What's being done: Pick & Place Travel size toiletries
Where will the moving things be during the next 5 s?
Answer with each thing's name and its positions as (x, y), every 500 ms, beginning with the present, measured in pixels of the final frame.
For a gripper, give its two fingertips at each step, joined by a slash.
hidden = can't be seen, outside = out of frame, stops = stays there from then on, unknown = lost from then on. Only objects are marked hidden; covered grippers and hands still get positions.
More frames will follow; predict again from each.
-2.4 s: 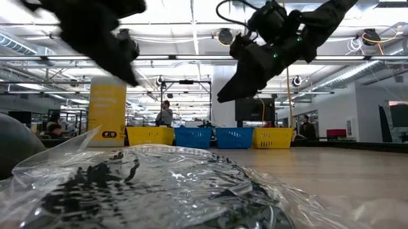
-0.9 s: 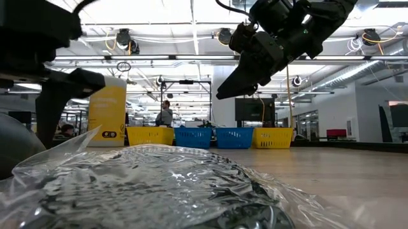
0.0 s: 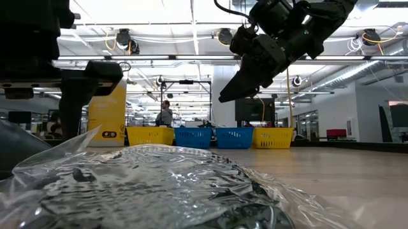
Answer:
gray tapered bottle: (9, 149) (9, 150) (11, 148) (67, 133) (46, 151) (29, 161) (29, 161) (29, 161) (29, 161) (29, 162) (29, 164)
round black brush in clear wrapper: (159, 190) (159, 190) (159, 190) (246, 185) (267, 190) (266, 192) (266, 192) (266, 192) (266, 192) (269, 192) (279, 193)
round black brush in clear wrapper: hidden hidden hidden (156, 202) (169, 197) (175, 194) (175, 194) (175, 194) (175, 194) (177, 194) (187, 193)
robot's left gripper: (68, 160)/outside (65, 157)/outside (54, 160)/outside (67, 153)/(51, 157) (76, 151)/(68, 153) (63, 83)/(58, 78) (48, 50)/outside (33, 74)/outside (20, 99)/outside outside outside
robot's right gripper: (223, 93)/(222, 98) (224, 94)/(223, 99) (224, 94)/(223, 99) (224, 94)/(223, 99) (225, 95)/(223, 100) (227, 98)/(225, 102) (230, 101)/(228, 105) (236, 107)/(234, 111) (240, 111)/(238, 115) stops

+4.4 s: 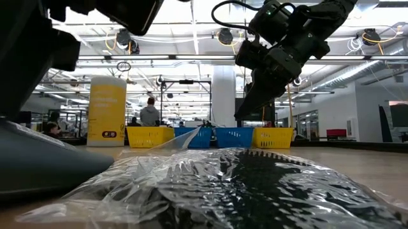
gray tapered bottle: (29, 161) (29, 164) (29, 167) (29, 164) (61, 153) (120, 85) (153, 60) (166, 57) (180, 52) (181, 46) (182, 45)
round black brush in clear wrapper: (266, 192) (277, 193) (287, 194) (287, 194) (291, 193) stops
round black brush in clear wrapper: (175, 194) (185, 193) (194, 193) (194, 193) (199, 191) stops
robot's left gripper: outside outside outside outside (40, 165)/(18, 169) (109, 95)/(111, 95) (148, 68)/(153, 73) (161, 62)/(167, 68) (179, 55)/(187, 61) (178, 52)/(185, 58) (178, 49)/(185, 55)
robot's right gripper: (240, 111)/(238, 115) (240, 111)/(238, 115) (241, 112)/(239, 116) (242, 112)/(239, 116) (242, 112)/(239, 116) (234, 105)/(232, 109) (207, 67)/(208, 76) (198, 36)/(198, 47) (197, 28)/(197, 40) (199, 41)/(199, 53) (197, 28)/(197, 40)

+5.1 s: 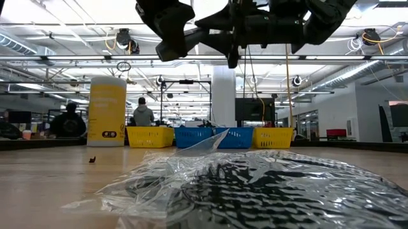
gray tapered bottle: (182, 45) (182, 45) (182, 45) (184, 46) (186, 47) (192, 51) (218, 73) (246, 100) (260, 116) (266, 129) (270, 139)
robot's left gripper: (178, 49)/(185, 55) (180, 49)/(187, 55) (178, 49)/(189, 57) (171, 46)/(179, 56) (169, 47)/(175, 57) (161, 57)/(166, 67) (159, 59)/(166, 70) (167, 59)/(176, 68) (177, 58)/(189, 65) (181, 58)/(193, 64) (178, 61)/(189, 68)
robot's right gripper: (197, 25)/(197, 37) (197, 29)/(197, 35) (198, 30)/(198, 36) (199, 36)/(199, 41) (200, 43)/(201, 47) (205, 43)/(205, 48) (230, 55)/(231, 58) (251, 81)/(253, 83) (264, 91)/(265, 91) (260, 85)/(260, 85) (256, 77)/(256, 77)

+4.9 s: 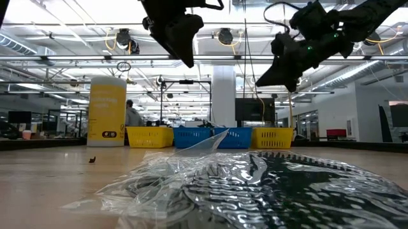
round black brush in clear wrapper: (291, 193) (291, 193) (291, 193) (291, 193) (291, 193) (291, 193) (291, 193) (291, 193) (295, 191) (304, 186) (338, 192)
round black brush in clear wrapper: (201, 190) (201, 190) (201, 190) (201, 190) (201, 190) (201, 190) (201, 190) (201, 190) (201, 191) (202, 194) (219, 197)
robot's left gripper: (180, 60)/(192, 66) (175, 59)/(183, 65) (183, 52)/(187, 50) (185, 49)/(191, 46) stops
robot's right gripper: (258, 82)/(258, 82) (265, 54)/(265, 54) (300, 31)/(300, 32) (347, 64)/(345, 65) (370, 99)/(336, 134) (360, 112)/(318, 153) (353, 162)/(321, 189) (363, 200)/(335, 216) outside outside (385, 189)/(385, 189)

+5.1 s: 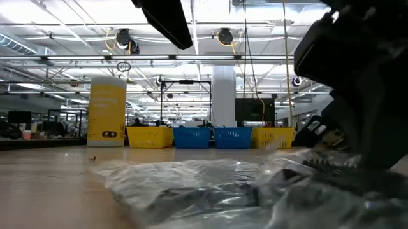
round black brush in clear wrapper: (354, 197) (279, 135) (228, 94) (222, 85) (235, 88) (245, 102) (240, 109) (237, 113) (233, 117) (232, 121) (231, 132)
round black brush in clear wrapper: (226, 197) (214, 197) (202, 197) (197, 197) (201, 199) stops
robot's left gripper: (187, 49)/(191, 46) (188, 49)/(192, 45) (188, 49)/(192, 45) (189, 50)/(193, 47) (191, 56)/(196, 55) (200, 55)/(207, 54) (204, 53)/(211, 51) stops
robot's right gripper: (369, 173)/(368, 173) (290, 89)/(290, 89) (249, 65)/(249, 65) (237, 65)/(237, 65) (251, 76)/(251, 76) (258, 82)/(258, 82) (252, 91)/(252, 91) (247, 100)/(247, 100) (238, 103)/(238, 103) (234, 107)/(234, 107) (231, 106)/(233, 107)

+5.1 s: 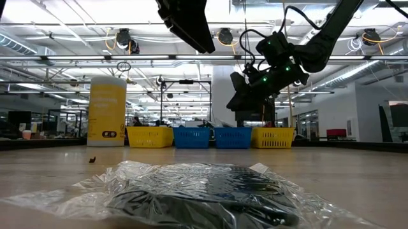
round black brush in clear wrapper: (201, 200) (201, 200) (201, 200) (201, 200) (201, 200) (201, 200) (201, 200) (201, 200) (201, 200) (201, 200) (186, 202)
robot's left gripper: (206, 53)/(213, 51) (207, 54)/(212, 49) (200, 58)/(202, 52) (191, 58)/(188, 49) (185, 52)/(174, 35) (179, 36)/(160, 8) (175, 32)/(155, 3) stops
robot's right gripper: (230, 106)/(234, 108) (219, 96)/(223, 101) (222, 95)/(222, 103) (250, 100)/(245, 112) (292, 75)/(280, 97) (298, 115)/(286, 142) (284, 141)/(275, 164) (283, 170)/(275, 181) (317, 190)/(307, 199) (318, 186)/(308, 196) (312, 190)/(303, 201)

